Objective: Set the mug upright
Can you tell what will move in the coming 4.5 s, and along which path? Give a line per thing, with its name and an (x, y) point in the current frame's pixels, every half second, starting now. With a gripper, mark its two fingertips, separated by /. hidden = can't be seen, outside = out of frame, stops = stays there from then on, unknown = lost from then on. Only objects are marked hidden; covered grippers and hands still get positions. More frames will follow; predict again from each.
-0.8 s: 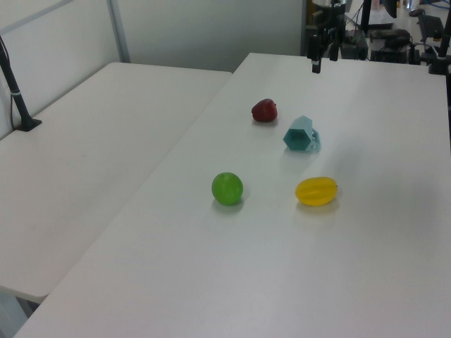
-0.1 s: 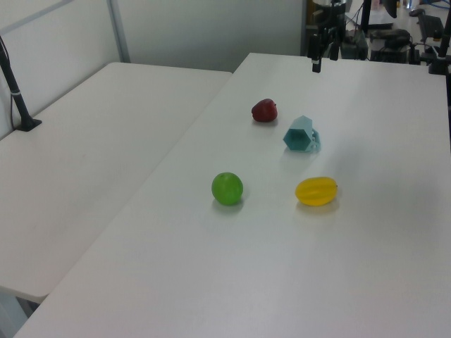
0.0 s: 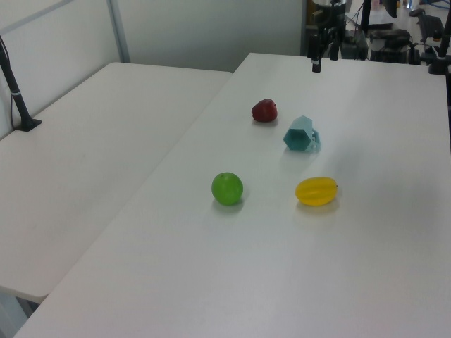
teal hexagonal mug: (302, 134) (302, 134) (302, 134) (302, 134) (302, 134) (295, 131) (292, 131) (295, 137) (298, 144) (298, 144)
gripper: (334, 61)/(317, 72) (333, 64)/(318, 80) (318, 90)/(311, 113) (306, 107)/(300, 132) (304, 113)/(299, 135) (300, 118)/(298, 123) (293, 119)/(291, 121) (303, 128)/(302, 130) (307, 131)/(301, 140) (311, 93)/(297, 107)

